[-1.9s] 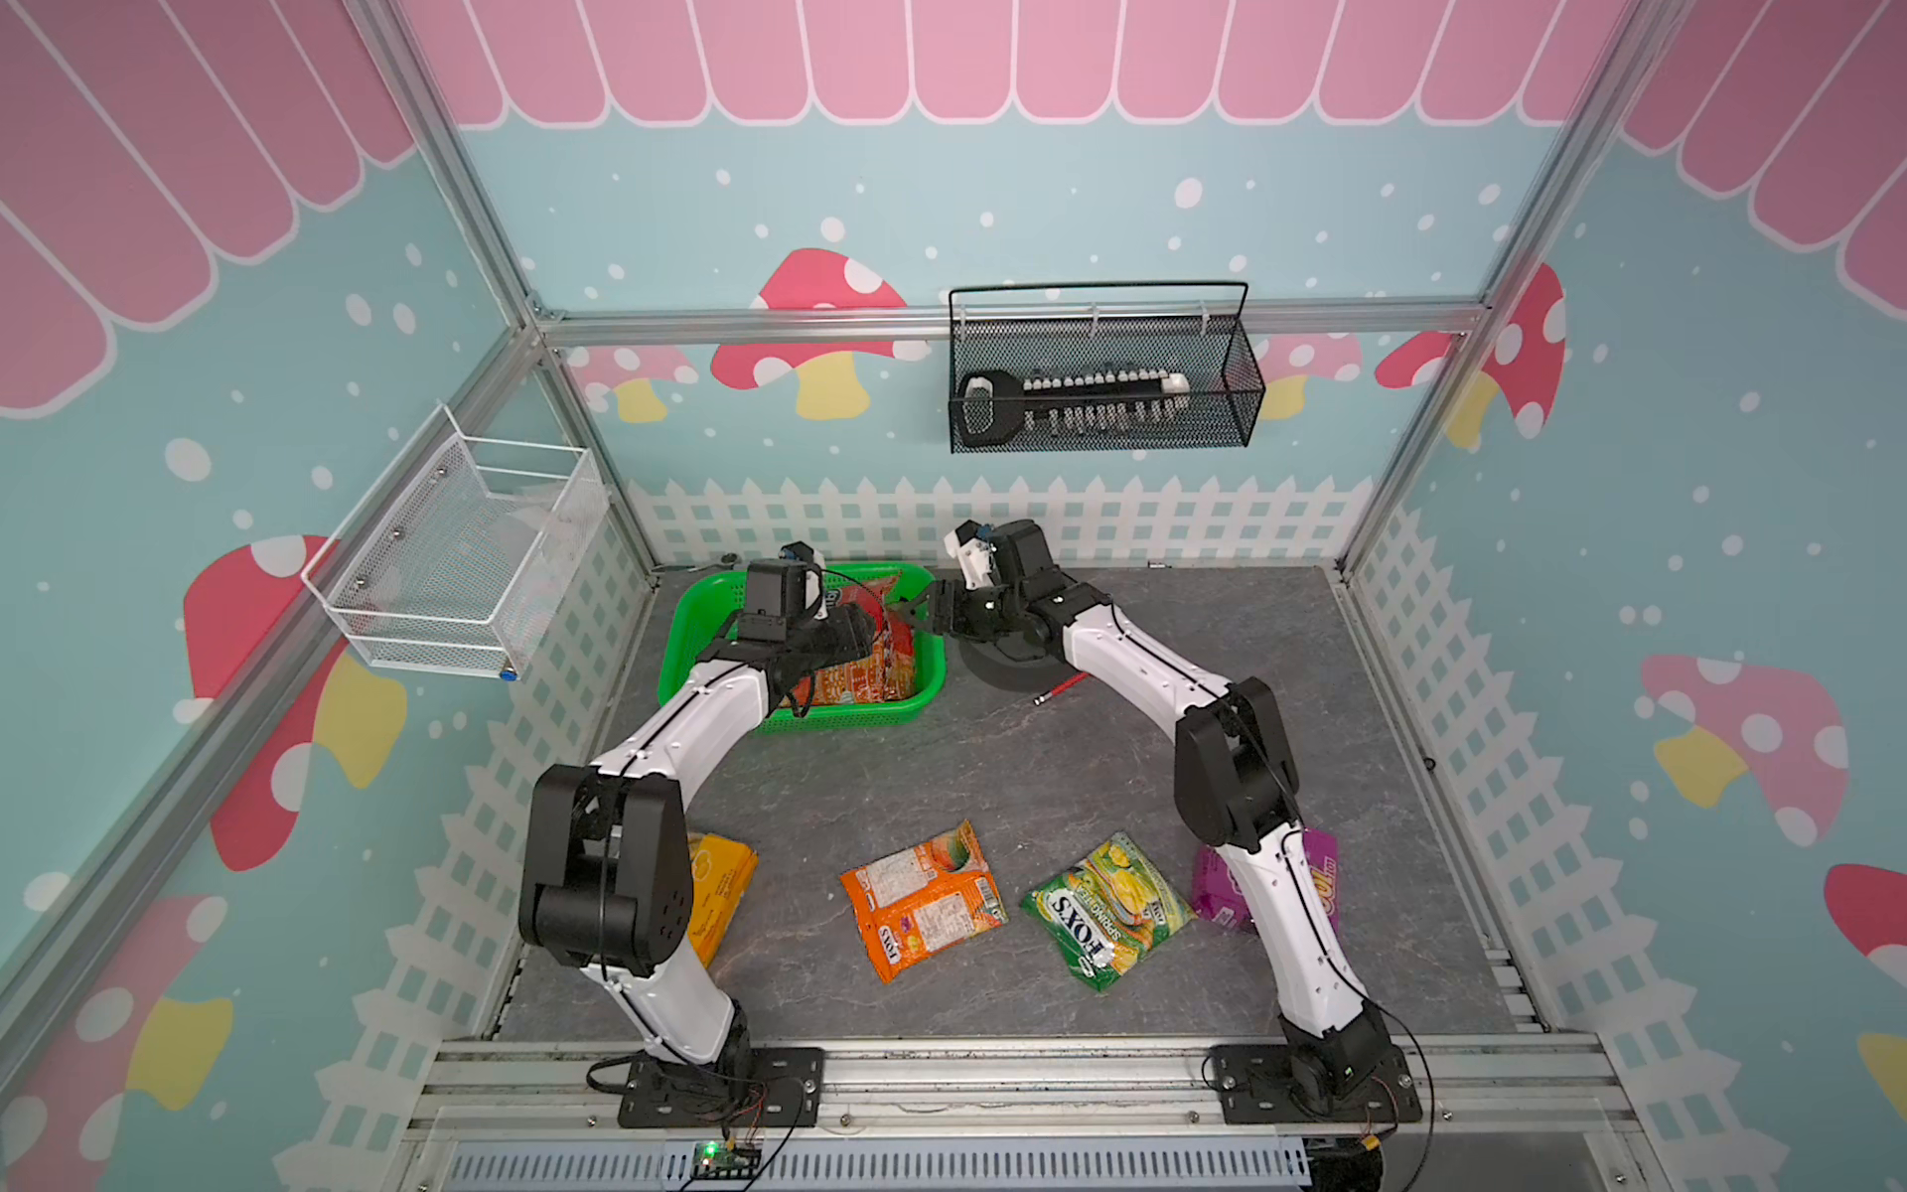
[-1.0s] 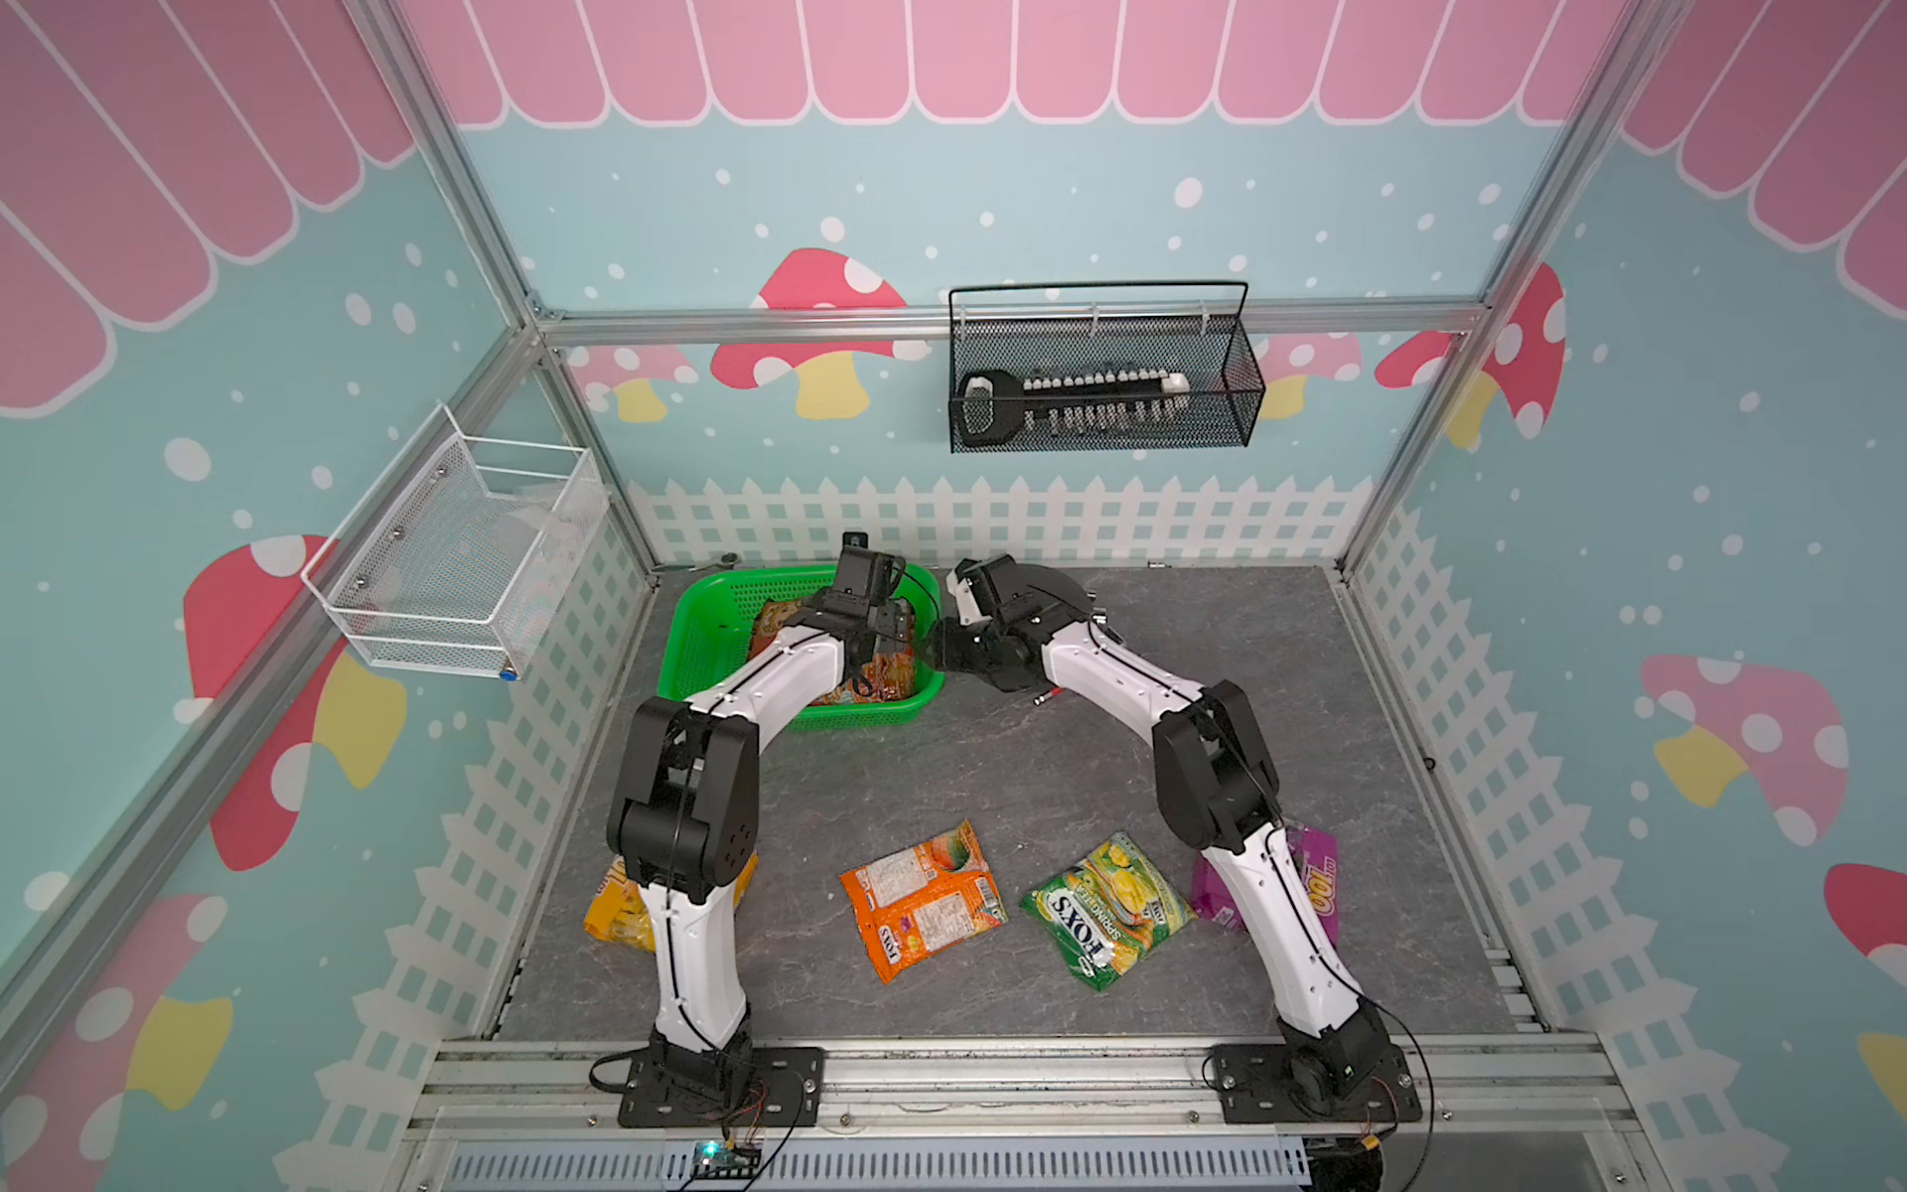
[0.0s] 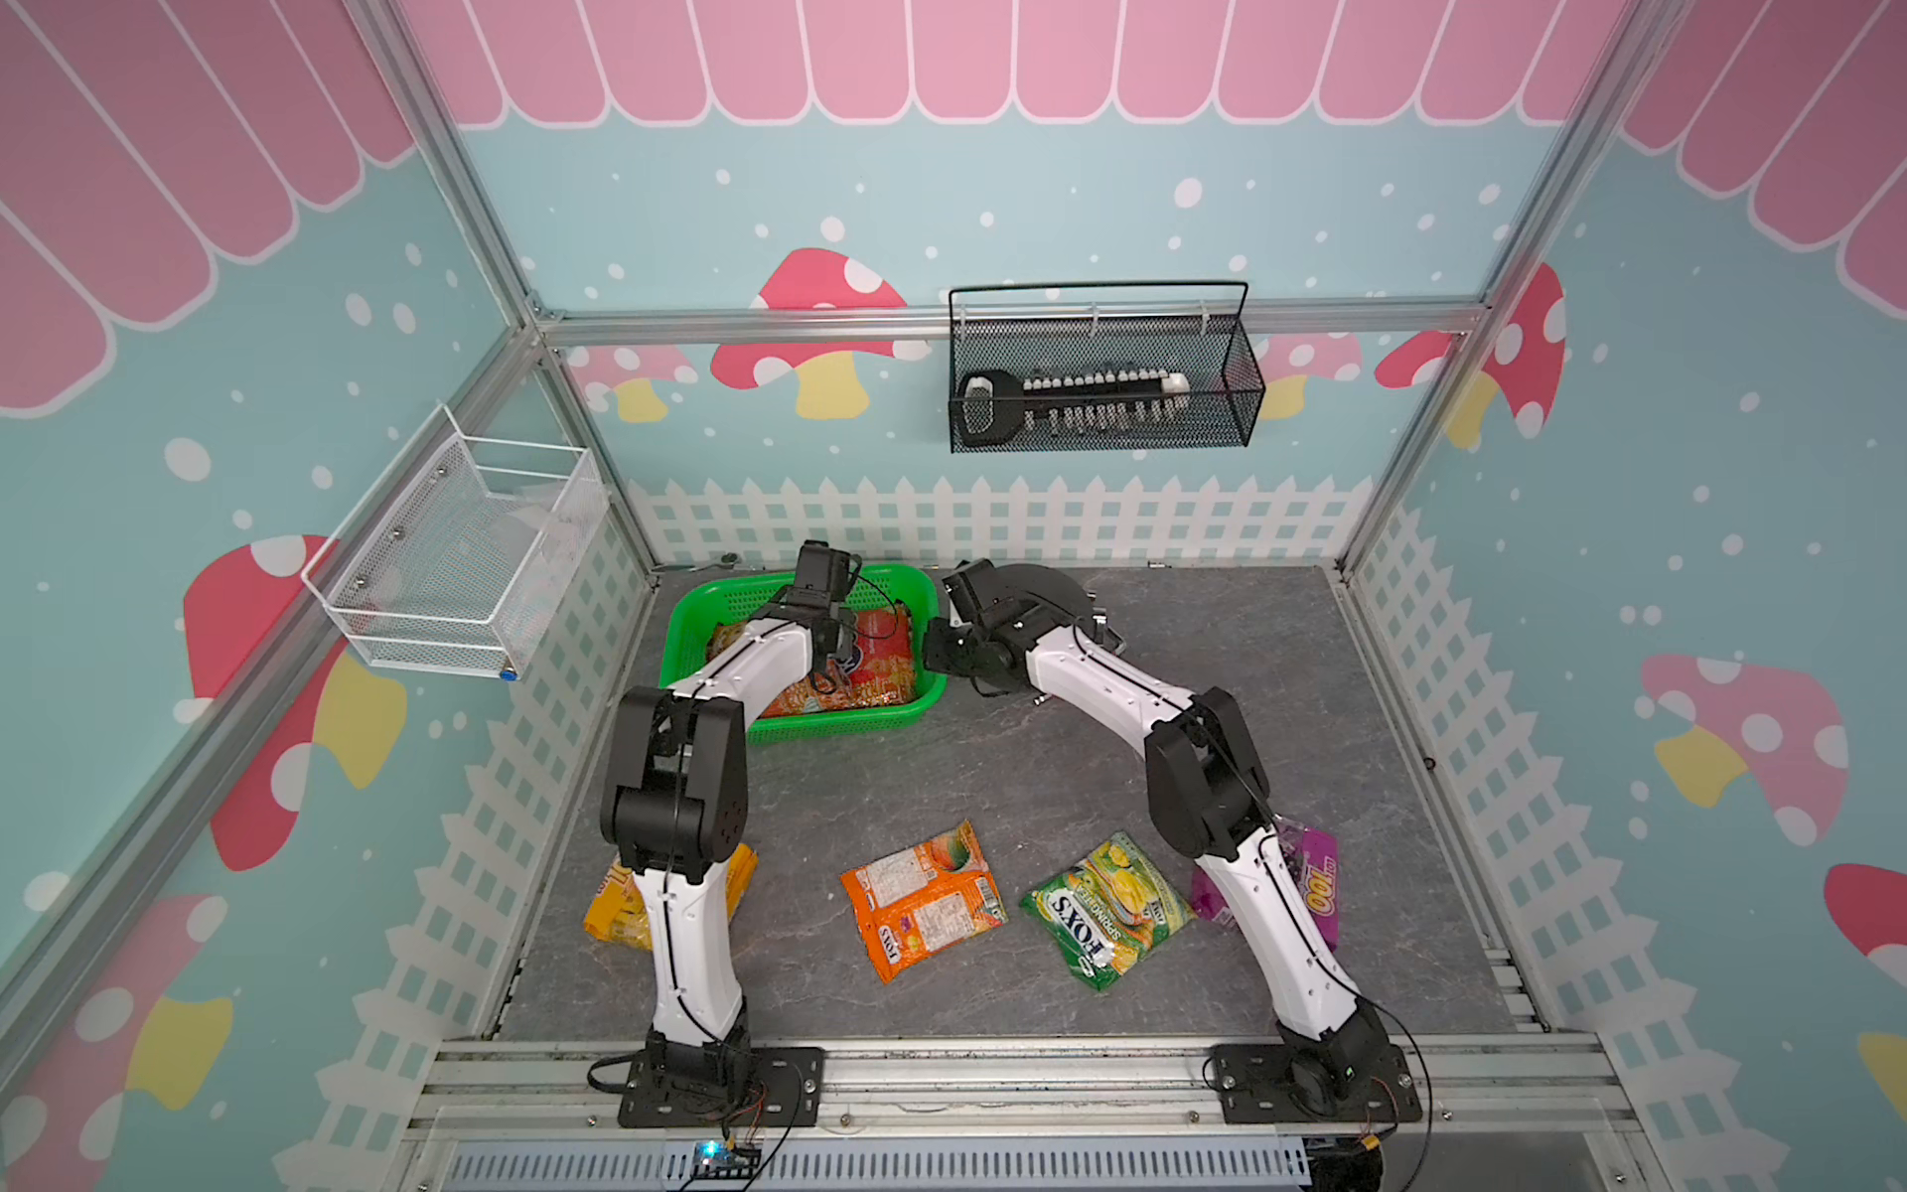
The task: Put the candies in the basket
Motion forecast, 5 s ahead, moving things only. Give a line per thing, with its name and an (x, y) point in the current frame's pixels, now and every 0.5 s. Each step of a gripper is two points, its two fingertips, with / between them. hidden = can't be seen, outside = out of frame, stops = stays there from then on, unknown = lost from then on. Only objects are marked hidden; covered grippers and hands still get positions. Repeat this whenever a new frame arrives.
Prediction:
green plastic basket: (805, 650) (821, 666) (835, 686) (845, 711) stops
large red candy bag: (814, 662) (825, 680) (835, 699) (845, 717) stops
green and yellow candy bag: (1105, 909) (1105, 909) (1105, 909) (1105, 909) (1105, 909) (1105, 909) (1105, 909) (1103, 911) (1088, 875) (1008, 766) (939, 684)
robot's left gripper: (782, 626)/(829, 629) (852, 639)/(896, 635) (850, 621)/(895, 610) (806, 611)/(861, 596) (816, 632)/(875, 624) (864, 641)/(922, 644) (864, 647)/(921, 649) (864, 648)/(921, 651) (863, 648)/(920, 651) (807, 631)/(871, 624) (768, 647)/(832, 630)
robot's right gripper: (927, 652)/(935, 653) (937, 663)/(945, 664) (963, 703)/(971, 704) (978, 722)/(1008, 718) (1040, 781)/(1090, 762) (1103, 809)/(1156, 807) (1102, 857)/(1143, 853) (1110, 854)/(1121, 853) (1091, 816)/(1092, 816) (1019, 707)/(1020, 707) (957, 631)/(957, 631)

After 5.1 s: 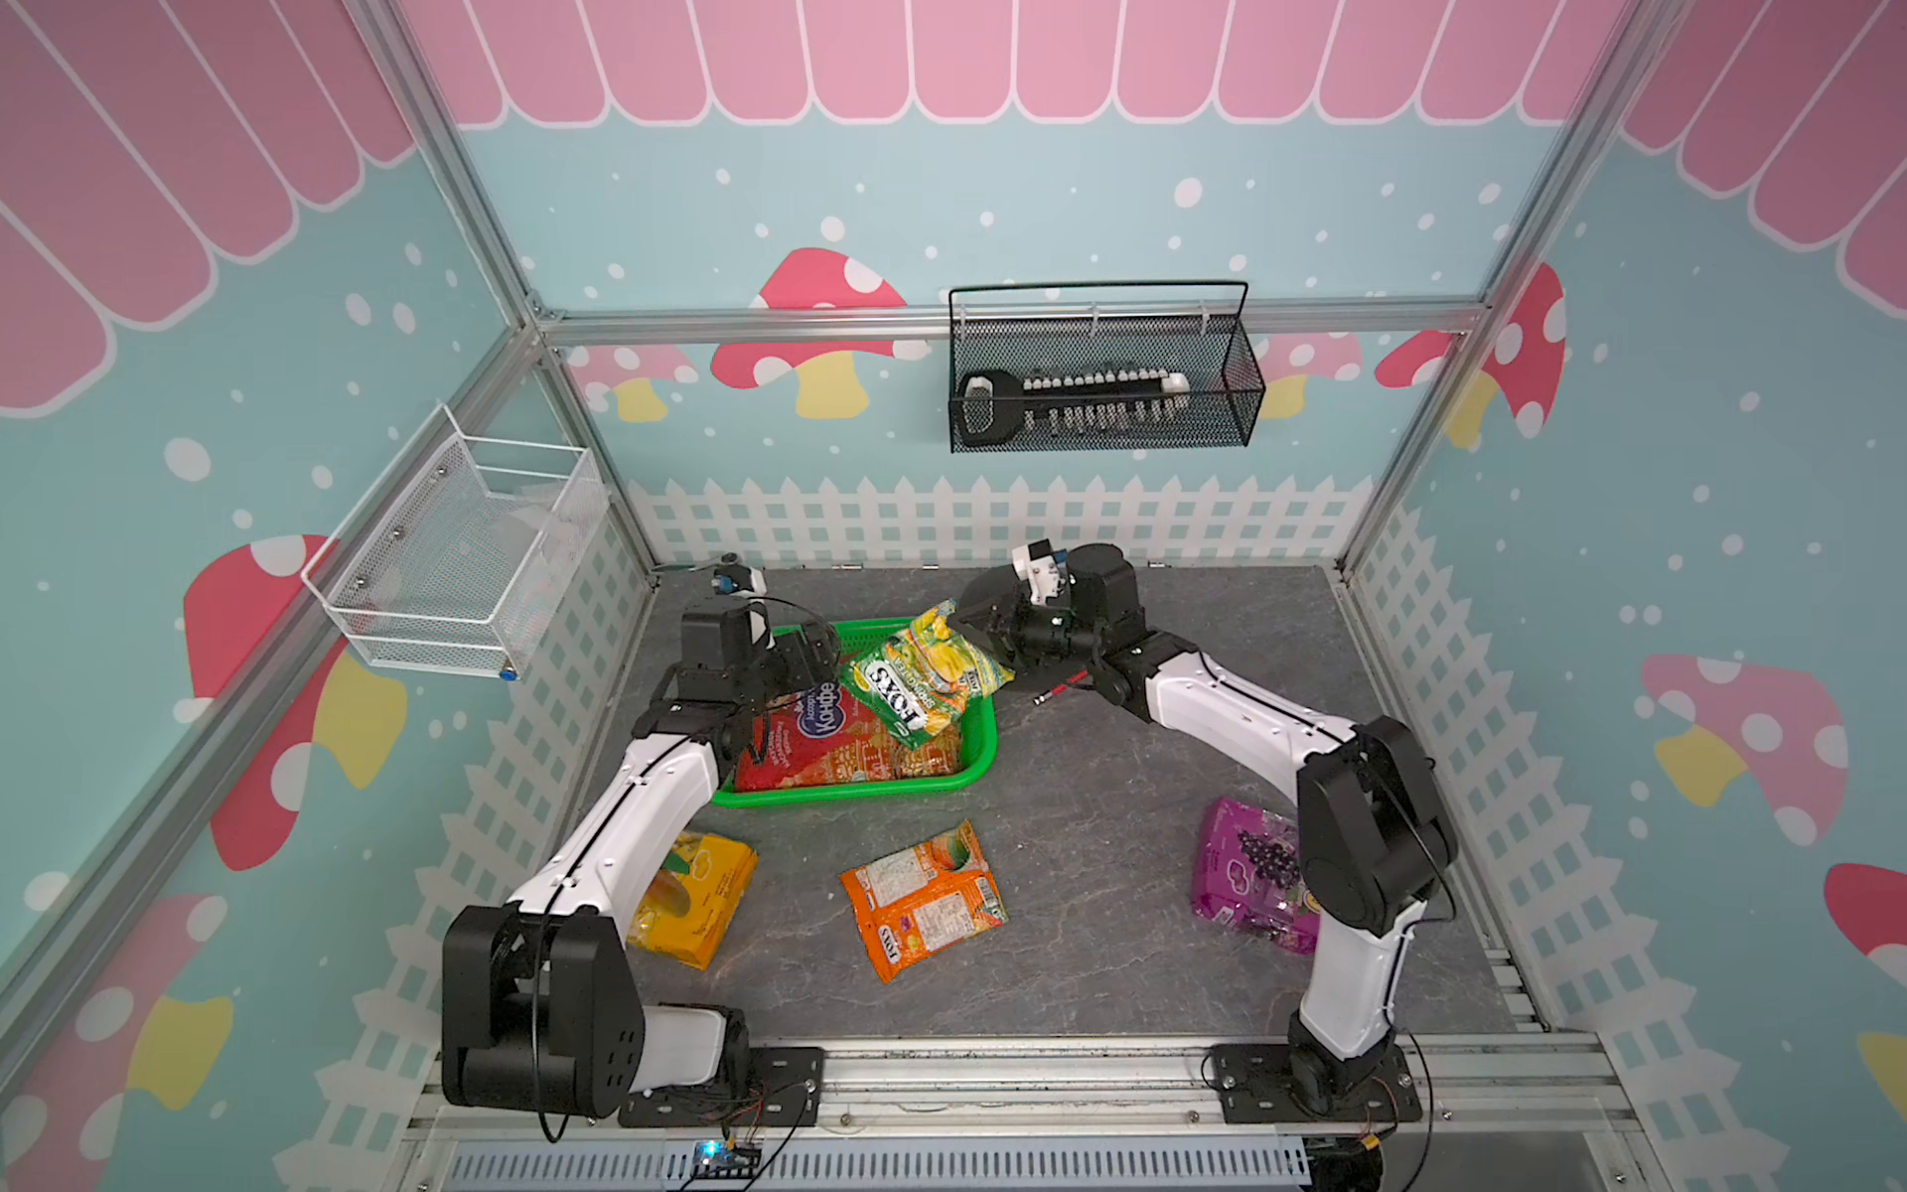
green and yellow candy bag: (930, 670) (930, 679) (928, 686) (919, 691) (894, 703) (897, 703) (902, 699) stops
robot's left gripper: (768, 650)/(832, 633) (815, 672)/(865, 659) (856, 688)/(896, 675) (851, 684)/(890, 670) (843, 682)/(881, 669) (841, 712)/(880, 695) (856, 705)/(890, 691) (887, 692)/(920, 680) (842, 650)/(881, 635) (782, 669)/(831, 650) (714, 689)/(772, 657)
robot's right gripper: (949, 621)/(950, 622) (961, 641)/(961, 642) (961, 634)/(980, 653) (932, 652)/(938, 654) (933, 646)/(955, 647) (911, 666)/(950, 657) (920, 680)/(960, 670) (937, 661)/(979, 651) (958, 724)/(991, 703) (994, 873)/(1019, 837) (977, 886)/(993, 861)

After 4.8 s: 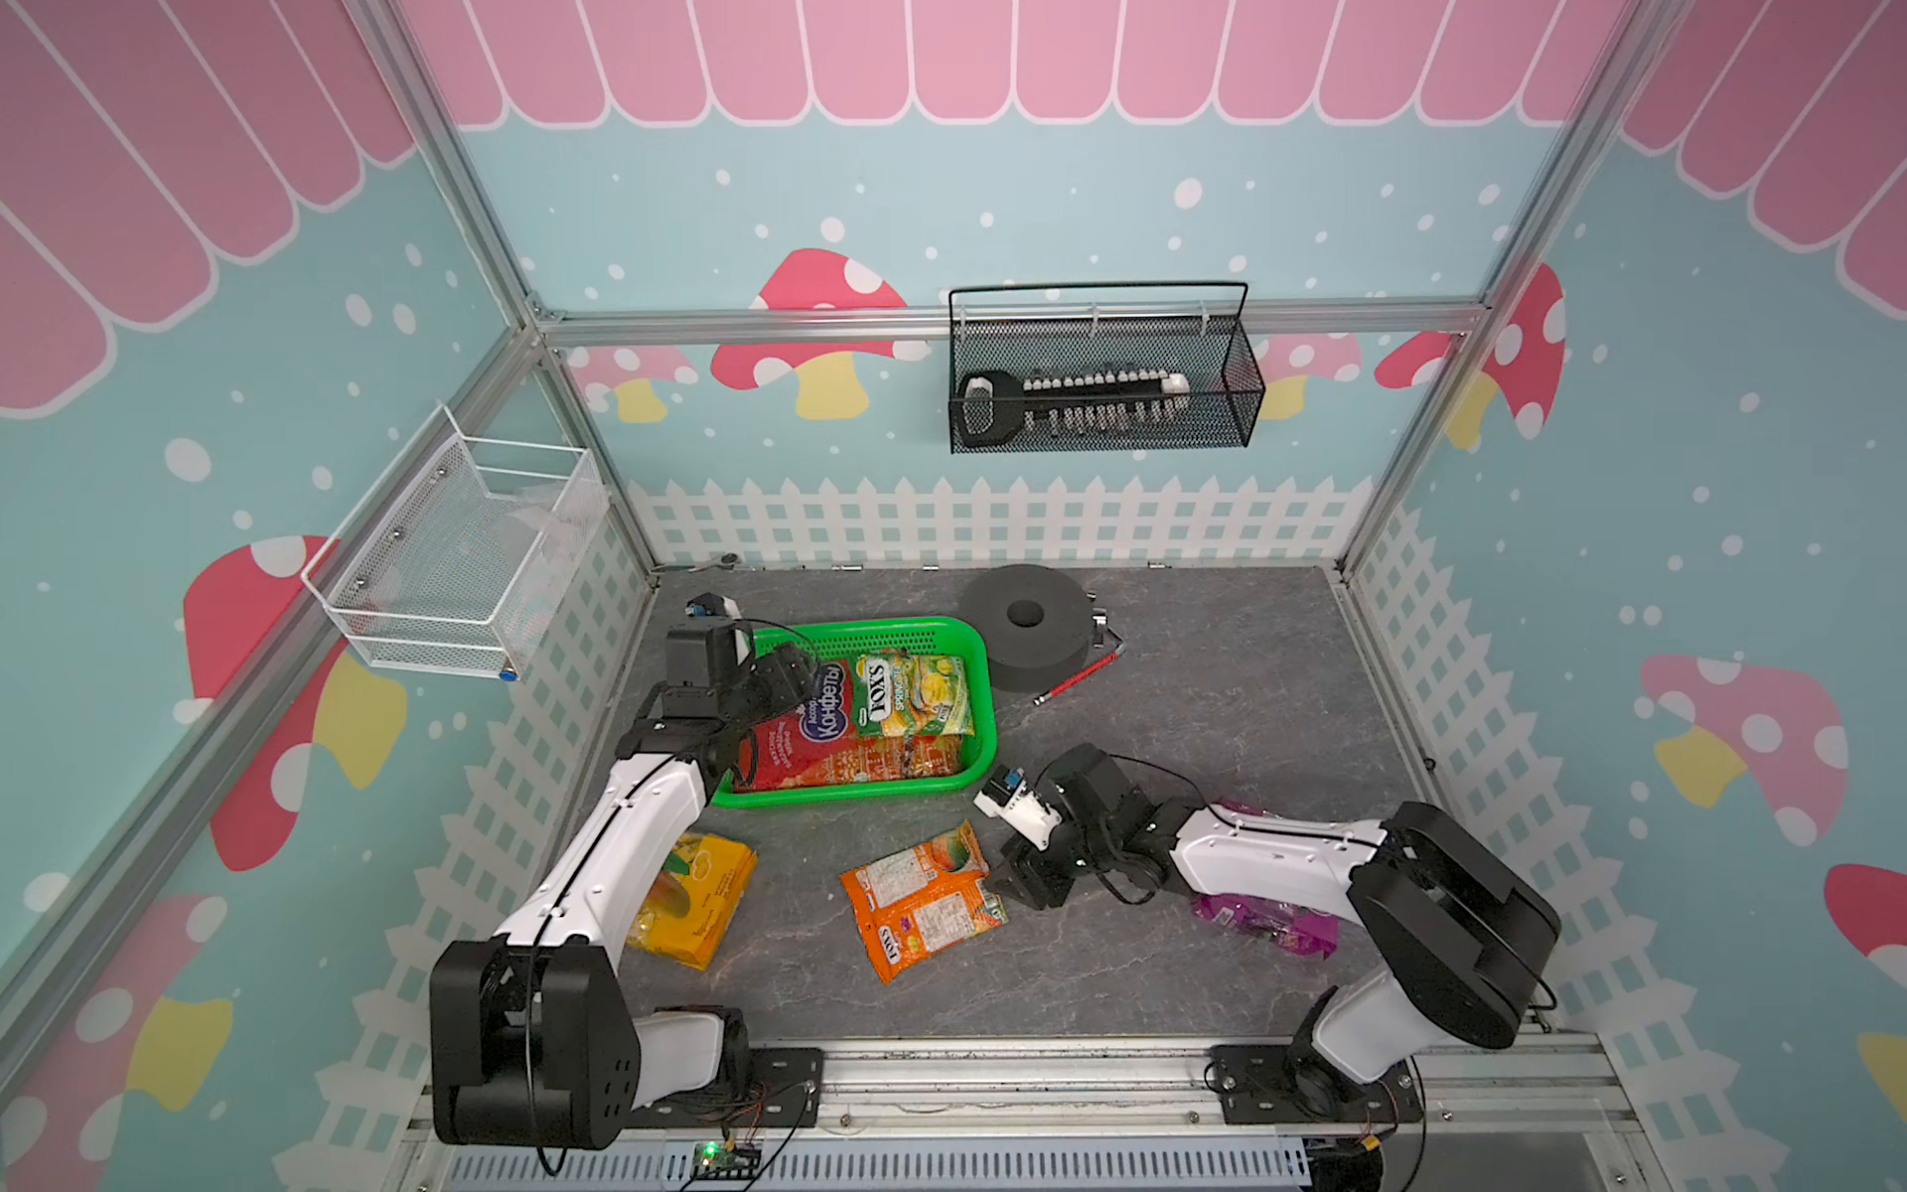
green plastic basket: (846, 712) (846, 712) (860, 707) (895, 694) (920, 698) (933, 715) stops
large red candy bag: (846, 724) (846, 724) (862, 721) (896, 709) (921, 713) (936, 730) stops
green and yellow candy bag: (912, 694) (912, 694) (926, 691) (957, 678) (982, 681) (1000, 699) stops
orange candy bag: (924, 900) (922, 906) (933, 904) (972, 864) (1024, 850) (1078, 867) (1101, 875) (1102, 876) (1083, 879) stops
dark gray spool: (1025, 623) (1025, 623) (1029, 619) (1044, 604) stops
robot's left gripper: (755, 682)/(807, 659) (693, 715)/(754, 674) (700, 722)/(742, 693) (762, 715)/(779, 706) (778, 714)/(786, 711) (797, 721)/(807, 719) (801, 730)/(812, 729) (773, 694)/(817, 688) (846, 715)/(888, 712) (952, 868)/(988, 871) (992, 891)/(1026, 900)
robot's right gripper: (986, 885)/(1004, 855) (981, 894)/(989, 881) (996, 888)/(997, 887) (1017, 862)/(1018, 861) (1070, 756)/(1071, 755) (1082, 677)/(1085, 675) (1090, 795)/(1139, 786) (1085, 863)/(1150, 863) (1068, 871)/(1129, 869) (1098, 861)/(1150, 868) (1082, 873)/(1124, 878)

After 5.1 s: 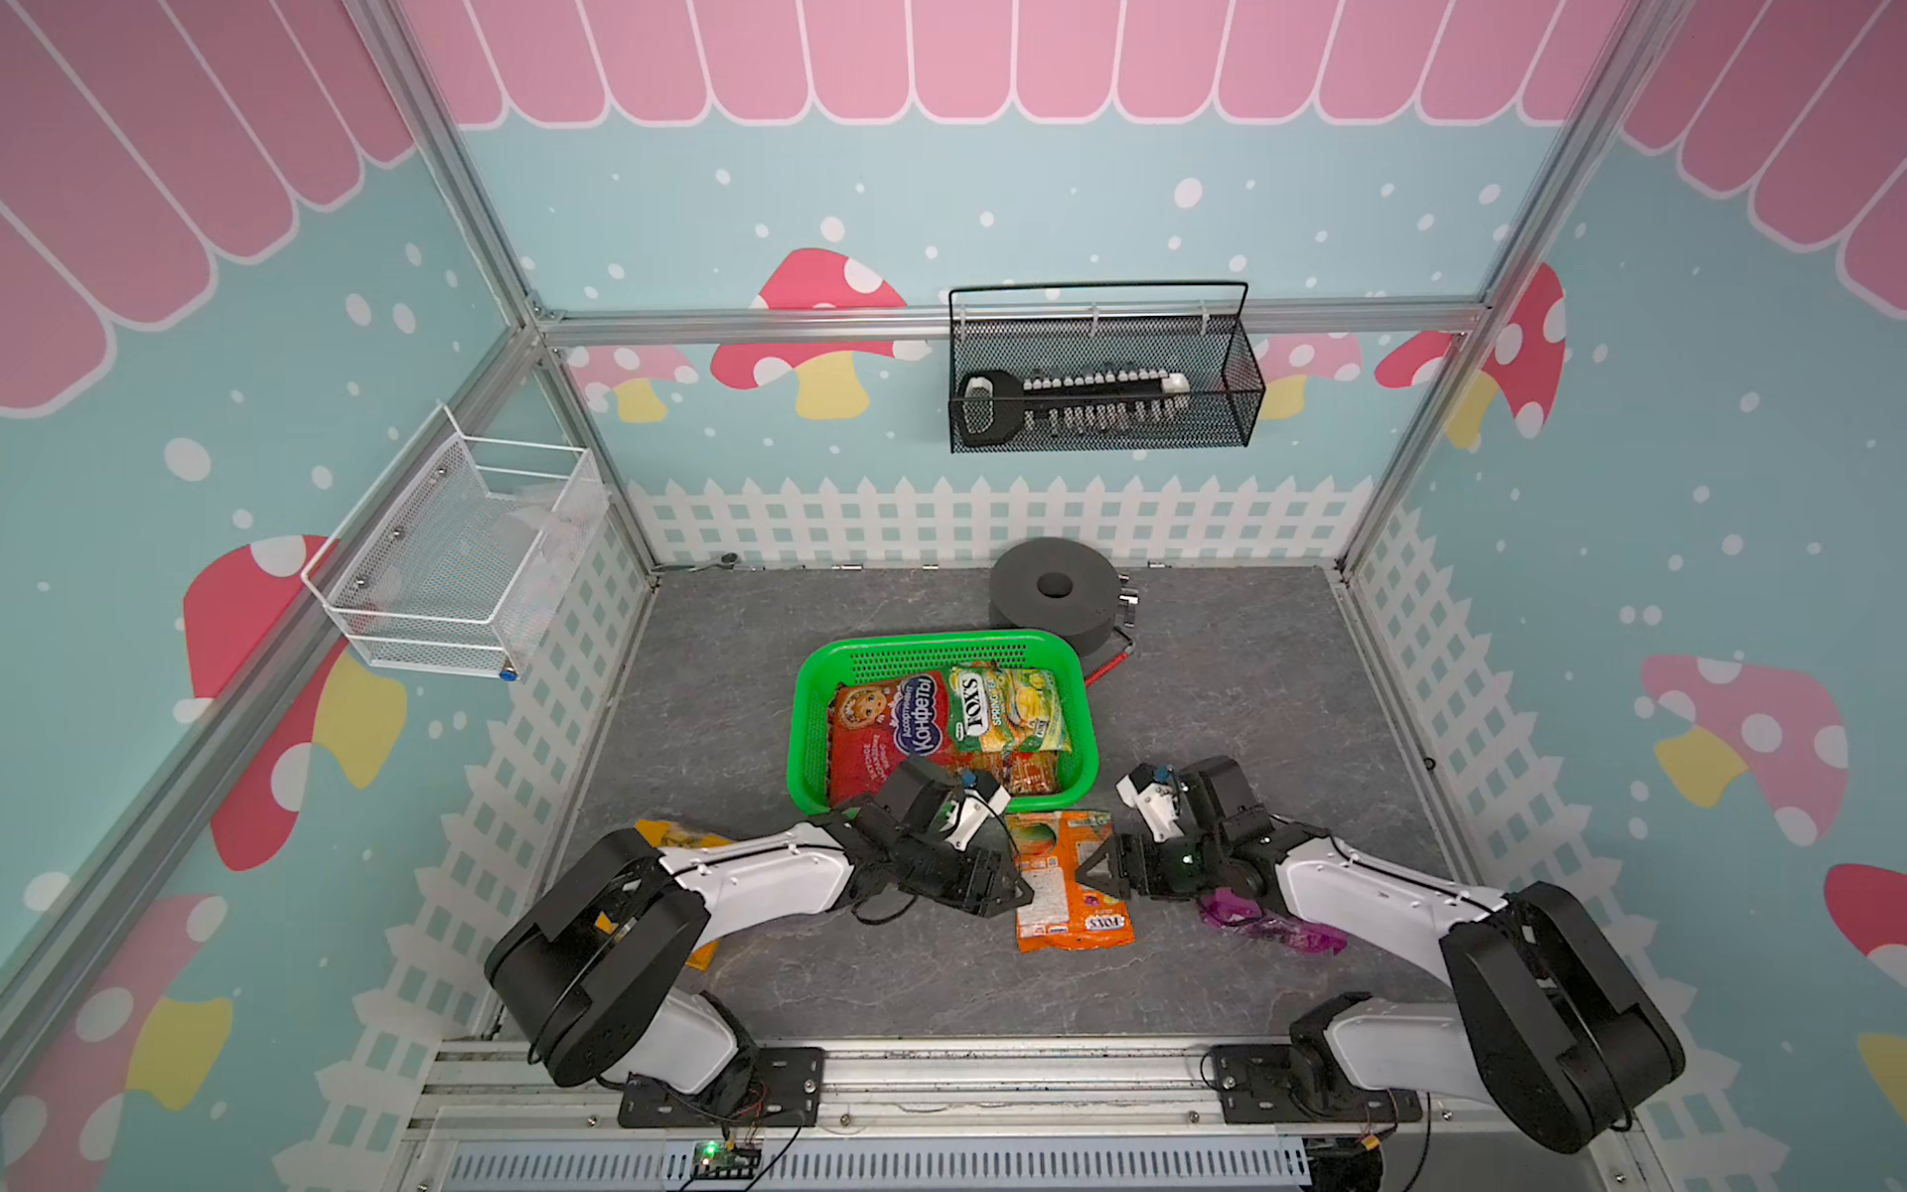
orange candy bag: (1073, 882) (1038, 889) (1030, 891) (1031, 890) (1040, 888) (1064, 861) (1016, 733) (949, 678) (876, 691) (879, 715) (885, 715)
robot's left gripper: (997, 890)/(1030, 900) (1004, 887)/(1035, 897) (990, 884)/(1024, 891) (992, 873)/(1025, 878) (977, 874)/(1013, 880) (914, 771)/(959, 770) (813, 732)/(863, 711) (769, 745)/(812, 713) (764, 745)/(799, 712) stops
robot's right gripper: (1078, 877)/(1117, 880) (1066, 888)/(1086, 891) (1073, 891)/(1099, 900) (1058, 880)/(1074, 887) (1071, 874)/(1074, 875) (1072, 815)/(1076, 815) (1021, 712)/(1025, 709) (938, 633)/(943, 628) (893, 665)/(895, 659) (856, 730)/(867, 704) (868, 760)/(890, 717)

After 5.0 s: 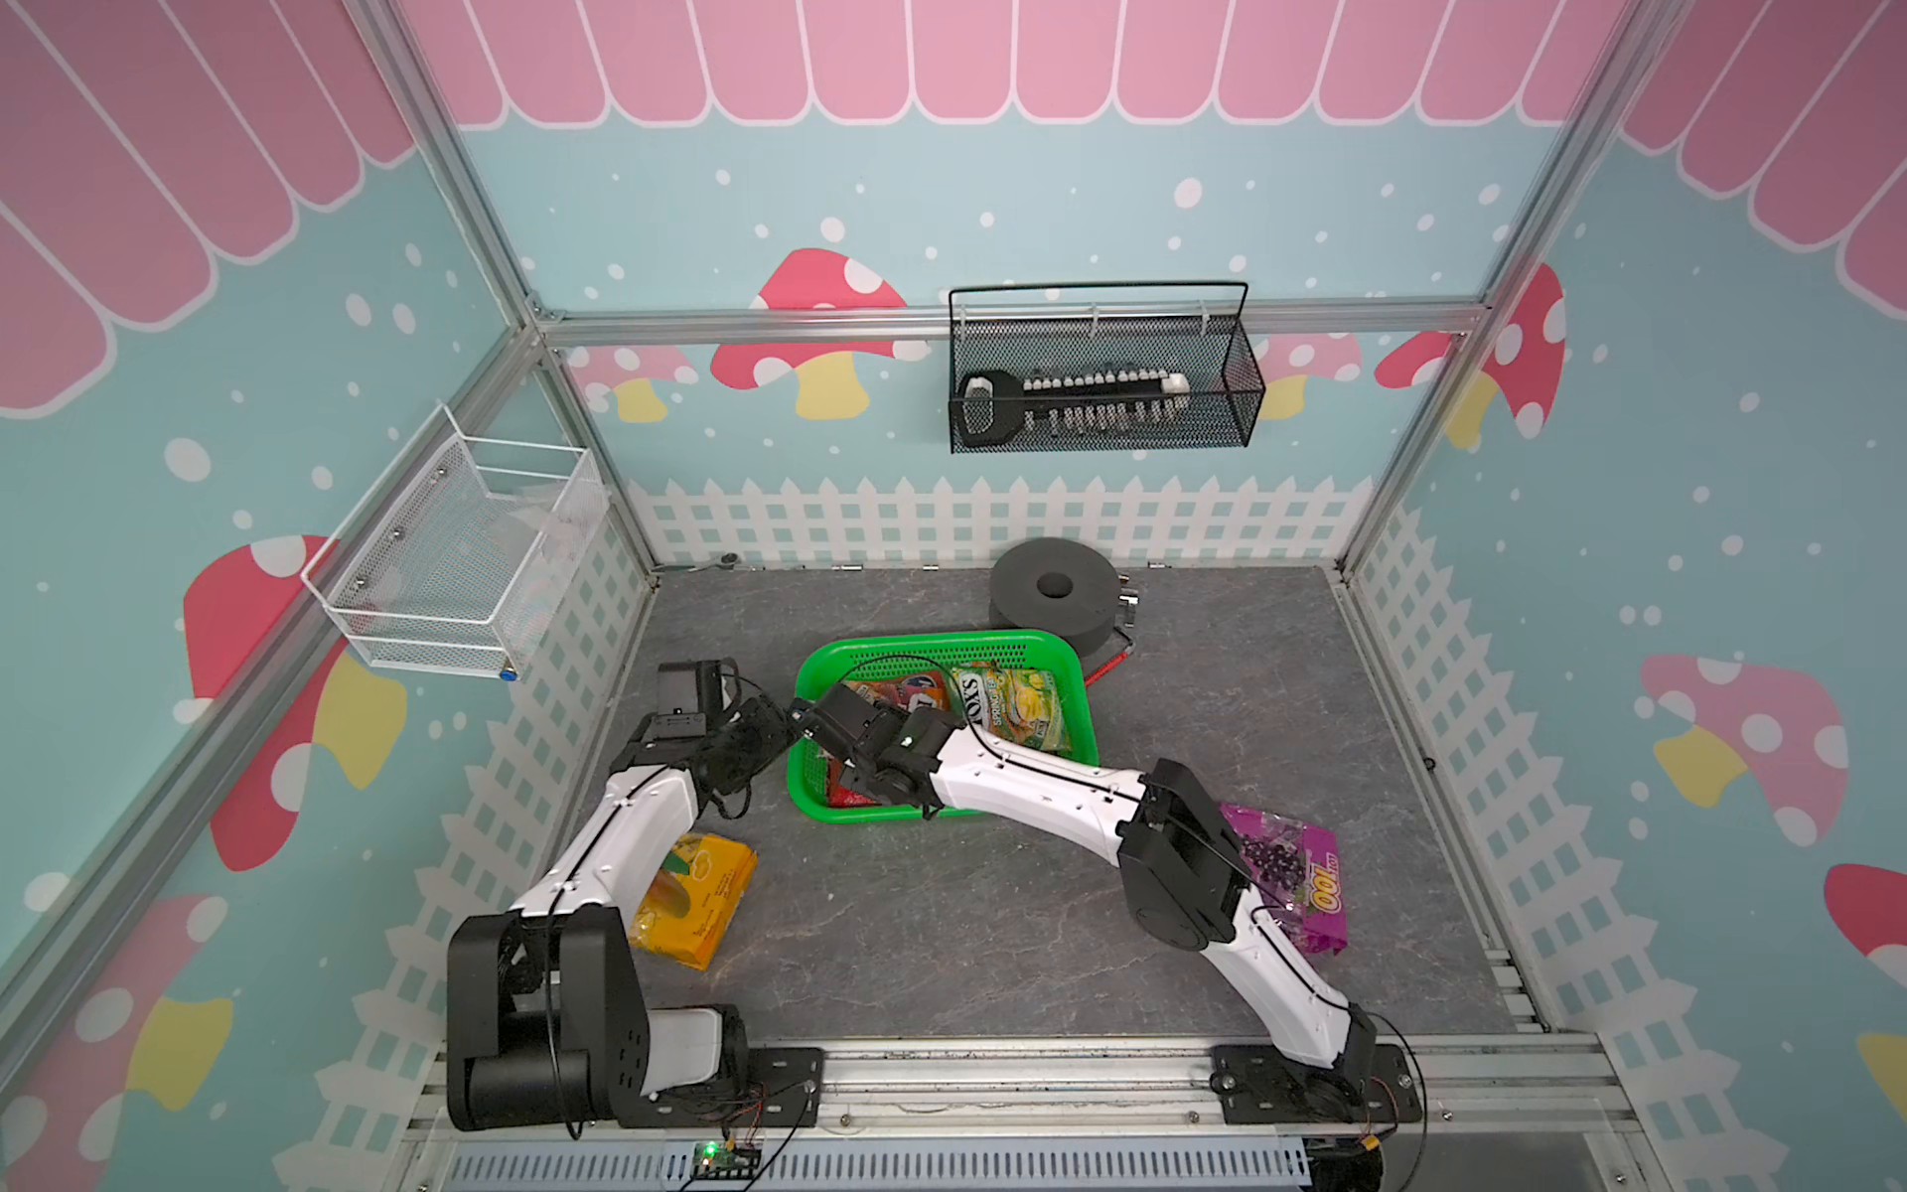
purple candy bag: (1272, 876) (1272, 876) (1272, 876) (1272, 876) (1272, 876) (1272, 876) (1272, 876) (1270, 876) (1235, 831) (1158, 760) (1081, 715)
robot's left gripper: (762, 750)/(796, 719) (761, 745)/(794, 715) (748, 737)/(786, 706) (809, 711)/(849, 694) (901, 664)/(946, 667) (884, 667)/(932, 672) (882, 667)/(930, 672) (882, 668)/(930, 673) (882, 670)/(930, 674) (875, 671)/(925, 676) (869, 679)/(919, 683)
robot's right gripper: (868, 760)/(890, 717) (874, 751)/(895, 704) (844, 761)/(872, 711) (969, 740)/(1019, 700) (1141, 815)/(1188, 820) (1177, 833)/(1219, 844) (1201, 836)/(1242, 846) (1223, 841)/(1228, 842) (1212, 791)/(1214, 792) (1168, 715)/(1169, 715) (1055, 682)/(1056, 682)

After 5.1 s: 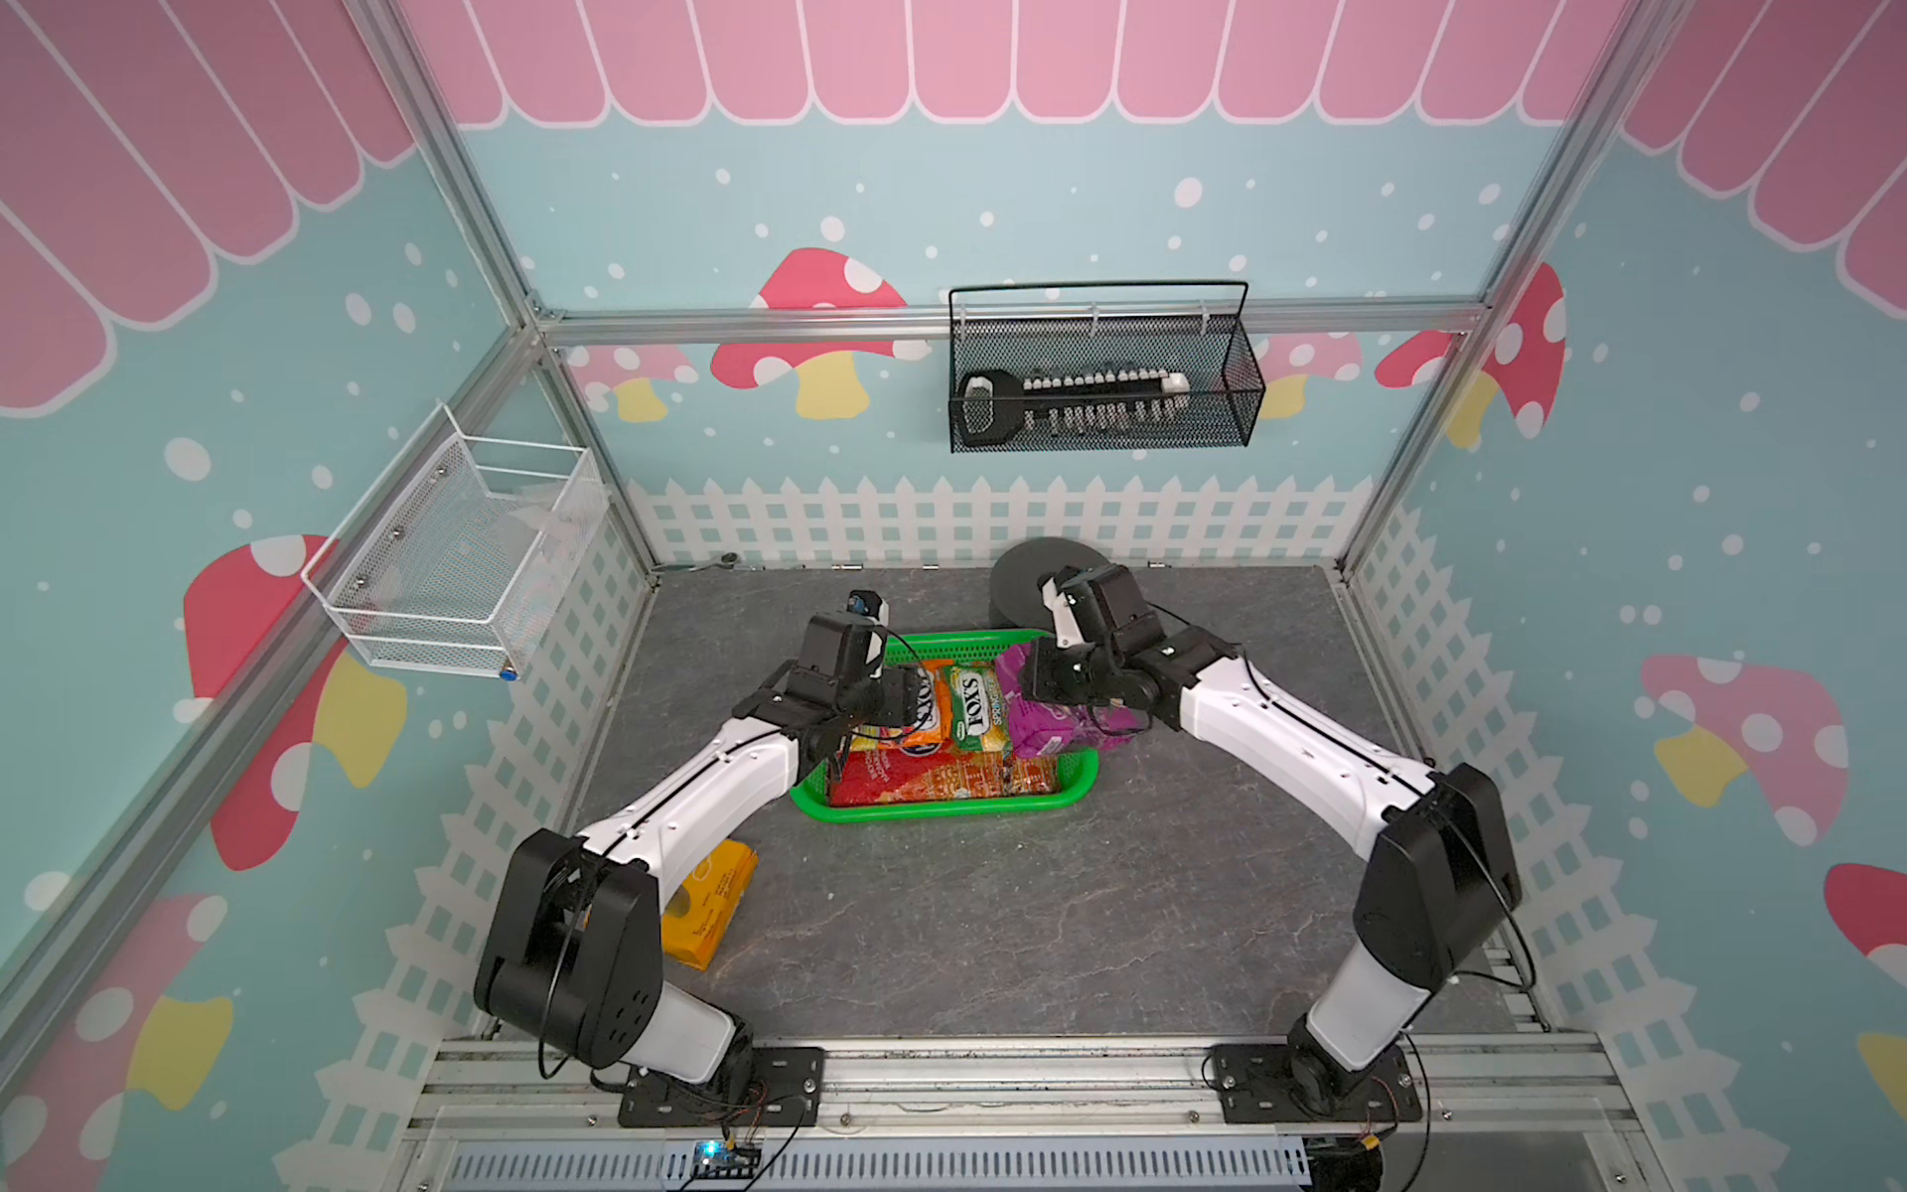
purple candy bag: (1061, 703) (1012, 702) stops
yellow candy bag: (673, 894) (673, 894) (673, 894) (673, 894) (673, 894) (673, 894) (673, 894) (673, 894) (671, 894) (693, 901) (763, 921)
robot's left gripper: (868, 679)/(918, 683) (881, 681)/(931, 684) (933, 705)/(973, 698) (960, 680)/(994, 669) (967, 676)/(1000, 665) (838, 619)/(874, 603) (727, 724)/(765, 687) (661, 800)/(689, 748) (643, 832)/(664, 779) (648, 831)/(670, 779) (689, 807)/(718, 760)
robot's right gripper: (1020, 676)/(1022, 676) (934, 660)/(957, 668) (1015, 637)/(1049, 642) (1042, 701)/(1072, 703) (1035, 695)/(1065, 694) (970, 714)/(993, 687) (857, 866)/(848, 818) (768, 902)/(747, 856) (727, 901)/(714, 878) (752, 903)/(751, 902) (833, 927)/(832, 926)

